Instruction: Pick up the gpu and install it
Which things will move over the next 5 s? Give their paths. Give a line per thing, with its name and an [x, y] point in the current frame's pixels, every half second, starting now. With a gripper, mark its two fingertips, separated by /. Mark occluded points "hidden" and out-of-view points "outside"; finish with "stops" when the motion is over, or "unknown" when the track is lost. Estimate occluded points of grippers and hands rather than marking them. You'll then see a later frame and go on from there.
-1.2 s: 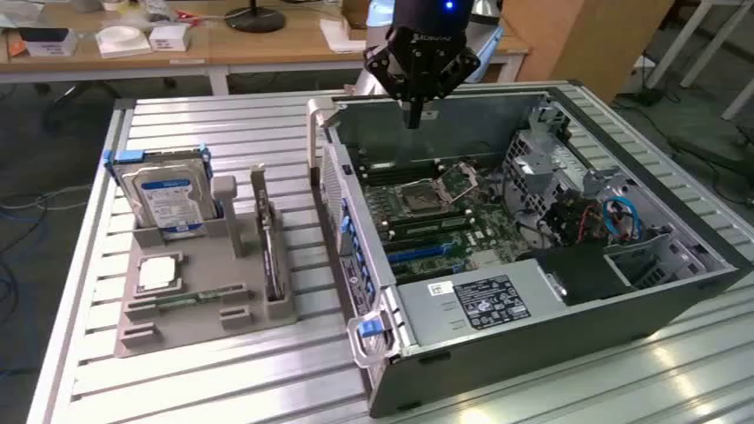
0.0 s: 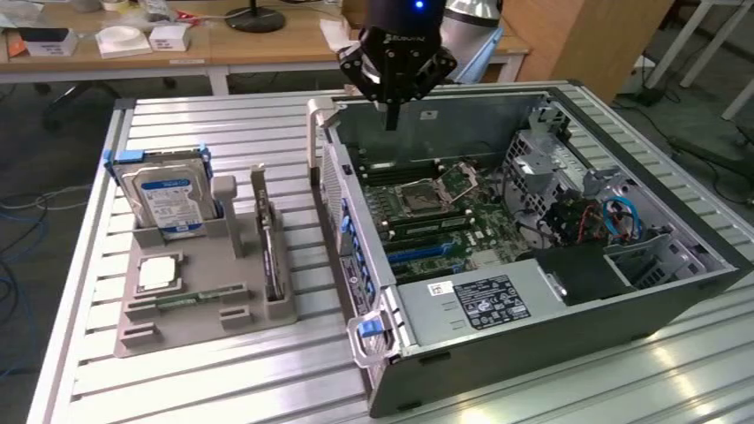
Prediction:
gripper: [389, 129]/[389, 129] [373, 131]/[373, 131] [359, 133]/[359, 133] [346, 134]/[346, 134] [331, 136]/[331, 136] [317, 138]/[317, 138] [303, 140]/[303, 140] [289, 142]/[289, 142] [275, 144]/[275, 144] [261, 146]/[261, 146] [247, 148]/[247, 148]

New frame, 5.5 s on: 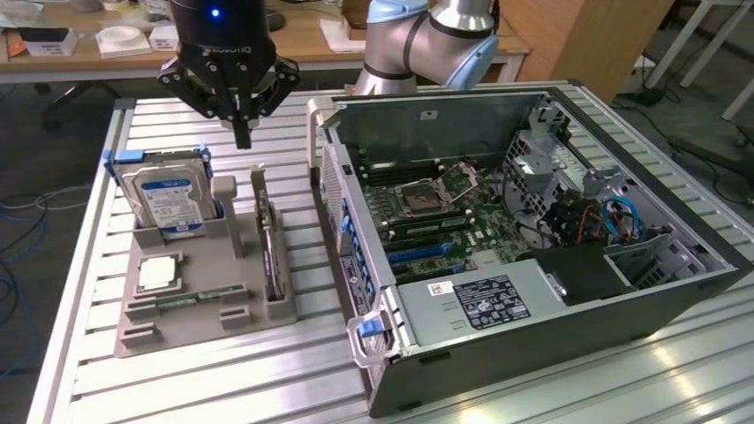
gripper: [244, 148]/[244, 148] [244, 148]/[244, 148] [244, 148]/[244, 148] [253, 148]/[236, 148] [259, 147]/[229, 148] [259, 150]/[229, 153] [260, 159]/[230, 161] [261, 170]/[232, 172] [262, 177]/[233, 179] [263, 184]/[234, 186] [264, 190]/[236, 193]

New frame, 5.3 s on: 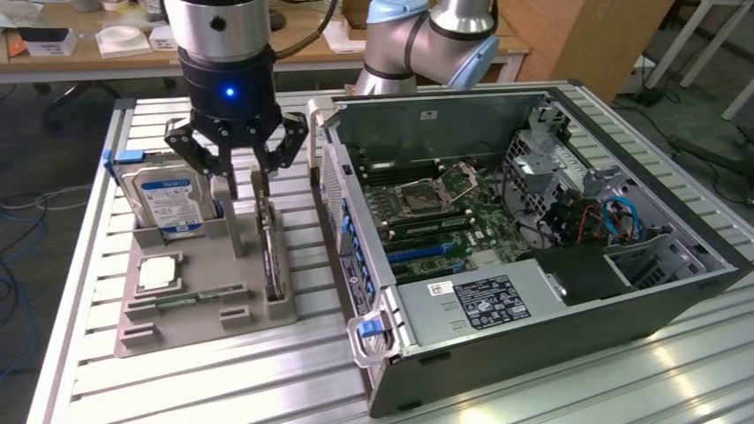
gripper: [265, 194]/[237, 197] [266, 201]/[238, 204] [267, 209]/[239, 212] [268, 216]/[240, 220] [269, 225]/[242, 228] [270, 232]/[243, 235] [275, 236]/[248, 239] [276, 239]/[249, 243] [276, 243]/[250, 246] [277, 246]/[251, 250] [278, 250]/[253, 253]

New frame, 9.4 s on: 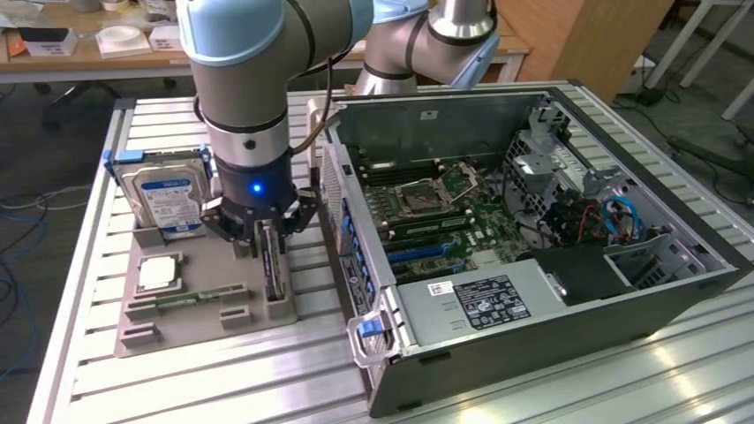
graphics card: [269, 240] [269, 240] [269, 240] [269, 240] [269, 240] [268, 239] [267, 237] [266, 230] [263, 222] stops
gripper: [281, 251]/[257, 255] [278, 252]/[259, 254] [275, 252]/[262, 254] [275, 252]/[262, 254] [275, 252]/[262, 254] [275, 252]/[262, 254] [274, 246]/[261, 248] [273, 238]/[260, 239] [272, 227]/[258, 229] stops

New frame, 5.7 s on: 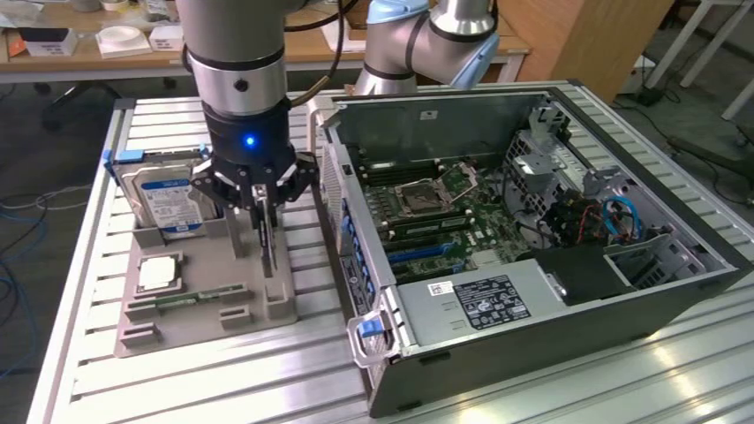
graphics card: [263, 220] [262, 218] [259, 209] [256, 199] [254, 191] [253, 189] [253, 185] [251, 177] [250, 169] [251, 163] [257, 157]
gripper: [272, 225]/[258, 226] [270, 224]/[256, 226] [267, 213]/[253, 215] [265, 200]/[250, 202] [261, 191]/[246, 192] [260, 191]/[245, 192] [260, 188]/[244, 189] [258, 178]/[242, 179] [257, 169]/[241, 171] [256, 164]/[240, 165] [261, 159]/[244, 160]

